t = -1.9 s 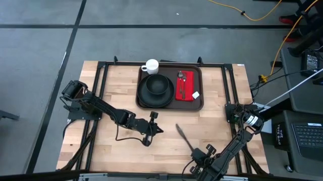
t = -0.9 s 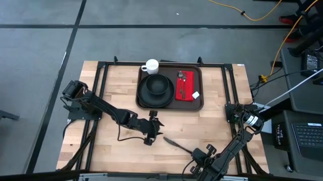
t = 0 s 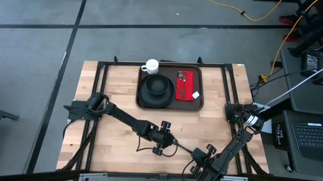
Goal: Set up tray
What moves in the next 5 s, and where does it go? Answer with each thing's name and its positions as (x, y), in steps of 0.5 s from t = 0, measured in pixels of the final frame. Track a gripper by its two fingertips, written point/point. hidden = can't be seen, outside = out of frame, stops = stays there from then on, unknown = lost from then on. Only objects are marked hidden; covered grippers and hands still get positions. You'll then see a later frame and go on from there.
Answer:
dark metal table knife: (178, 145) (178, 145) (178, 145) (178, 145) (178, 145) (178, 145) (178, 144) (177, 142) (175, 139) stops
robot's left gripper: (170, 137)/(169, 143) (170, 135)/(168, 141) (170, 135)/(168, 141) (168, 137)/(167, 140) (168, 138)/(167, 140) (168, 138)/(167, 140) (167, 137)/(166, 139) (167, 134)/(167, 136) stops
robot's right gripper: (197, 157)/(197, 157) (197, 157)/(197, 157) (197, 157)/(197, 157) (197, 157)/(197, 157) (197, 157)/(197, 157) (196, 158)/(197, 157) (191, 154)/(192, 153) (186, 149)/(187, 147) (181, 148)/(184, 142) (181, 147)/(183, 141) (180, 144)/(183, 139)

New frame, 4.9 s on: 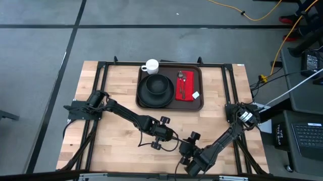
dark metal table knife: (175, 139) (175, 138) (174, 138) (174, 139) (174, 140) (174, 139) (174, 138) (173, 132) (174, 114) (182, 93) (188, 81)
robot's left gripper: (168, 134)/(167, 136) (168, 133)/(167, 135) (168, 132)/(167, 134) (168, 132)/(167, 134) (168, 133)/(167, 136) (167, 135)/(165, 139) (158, 129)/(156, 133) (150, 123)/(149, 125) (146, 119)/(145, 121) (147, 116)/(146, 118) (148, 109)/(148, 112)
robot's right gripper: (181, 145)/(183, 139) (178, 144)/(180, 138) (177, 143)/(180, 137) (177, 140)/(179, 138) (177, 140)/(178, 138) (177, 140)/(178, 138) (178, 141)/(178, 139) (175, 135)/(175, 133) (175, 119)/(175, 117) (183, 96)/(184, 95) (188, 81)/(189, 80)

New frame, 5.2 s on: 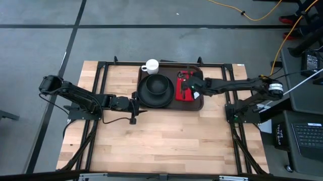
dark metal table knife: (189, 79) (190, 82) (190, 84) stops
robot's left gripper: (148, 108)/(148, 111) (148, 108)/(148, 110) (148, 108)/(148, 110) (148, 108)/(148, 110) (148, 108)/(148, 110) (148, 108)/(148, 110) (148, 108)/(148, 111) (147, 105)/(147, 107) (137, 100)/(137, 101) (129, 102)/(129, 102) (128, 95)/(128, 95)
robot's right gripper: (189, 80)/(190, 80) (188, 82)/(189, 82) (189, 82)/(190, 83) (188, 84)/(190, 84) (188, 84)/(190, 85) (188, 84)/(190, 85) (187, 85)/(190, 85) (190, 79)/(193, 79) (190, 81)/(190, 81) (186, 91)/(186, 91) (192, 91)/(192, 90)

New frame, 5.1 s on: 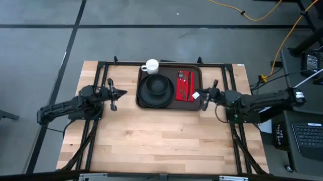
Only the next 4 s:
robot's right gripper: (195, 90)/(195, 90) (204, 96)/(204, 96) (204, 105)/(204, 105) stops

